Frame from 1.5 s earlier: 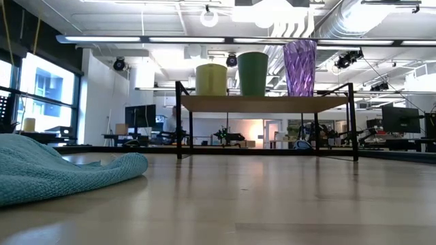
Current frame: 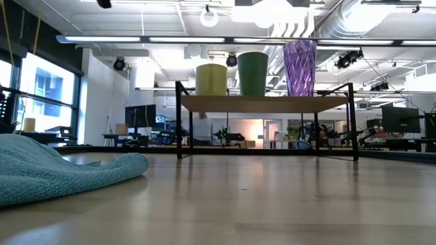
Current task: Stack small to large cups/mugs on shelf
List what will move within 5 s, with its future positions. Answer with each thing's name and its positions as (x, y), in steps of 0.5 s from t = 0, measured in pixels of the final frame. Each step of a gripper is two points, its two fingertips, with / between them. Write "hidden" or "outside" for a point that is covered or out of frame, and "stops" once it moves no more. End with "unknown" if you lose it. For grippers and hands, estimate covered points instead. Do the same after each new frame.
robot's left gripper: outside outside outside outside outside outside (107, 5)/outside (107, 6)/outside (114, 27)/(107, 13) (115, 32)/(109, 19) (117, 40)/(111, 27)
robot's right gripper: outside outside outside outside outside outside/(359, 8) (367, 6)/(352, 18) (365, 16)/(350, 27) (346, 42)/(336, 51) (345, 34)/(337, 43) (337, 57)/(332, 64)

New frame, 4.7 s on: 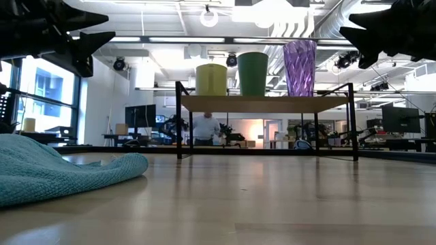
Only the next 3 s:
robot's left gripper: (116, 33)/(109, 20) (117, 46)/(111, 33) (114, 42)/(106, 29) (113, 56)/(105, 45) (113, 56)/(105, 45) (114, 59)/(107, 50) (114, 60)/(107, 50)
robot's right gripper: (346, 34)/(337, 44) (336, 59)/(331, 66) (337, 72)/(332, 78) (337, 75)/(331, 80) (341, 75)/(333, 81) stops

